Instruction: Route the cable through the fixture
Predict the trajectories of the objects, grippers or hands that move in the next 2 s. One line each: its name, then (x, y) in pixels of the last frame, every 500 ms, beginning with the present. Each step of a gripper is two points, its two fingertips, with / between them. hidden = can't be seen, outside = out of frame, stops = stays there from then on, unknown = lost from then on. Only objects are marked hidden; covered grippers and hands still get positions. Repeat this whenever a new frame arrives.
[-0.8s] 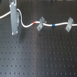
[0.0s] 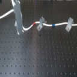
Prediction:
robot gripper: (16, 13)/(15, 12) (13, 15)/(13, 13) (12, 16)/(11, 14) (13, 17)/(12, 15) (13, 17)/(12, 16)

